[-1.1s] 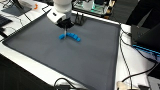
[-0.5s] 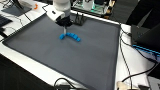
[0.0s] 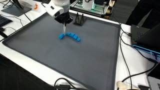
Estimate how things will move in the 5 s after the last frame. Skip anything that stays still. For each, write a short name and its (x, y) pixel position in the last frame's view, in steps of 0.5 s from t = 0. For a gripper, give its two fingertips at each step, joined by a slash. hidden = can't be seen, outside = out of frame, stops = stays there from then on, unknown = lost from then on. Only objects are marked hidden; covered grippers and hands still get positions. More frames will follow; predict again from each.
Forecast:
white dough scraper: (64, 28) (66, 23) (70, 14) (75, 12) (77, 12) (80, 13) (79, 14) (79, 16) (79, 16) (78, 17) (78, 18)
gripper: (64, 25)/(65, 25) (66, 20)/(66, 20) (72, 12)/(72, 12) (77, 11)/(77, 11) (80, 11)/(80, 11) (81, 13)/(82, 14) (82, 15)/(82, 15) (81, 16)/(81, 17) (81, 17)/(81, 17) (80, 18)/(80, 18) (80, 18)/(80, 18)

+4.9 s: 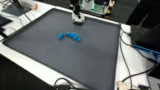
gripper: (80, 18)/(80, 18) (80, 19)/(80, 19) (80, 20)/(79, 20) (79, 20)/(79, 20) (79, 20)/(79, 21) (79, 20)/(79, 21) (80, 20)/(79, 22) (80, 17)/(77, 21) (78, 16)/(76, 20) (79, 11)/(76, 16) (73, 4)/(72, 9)

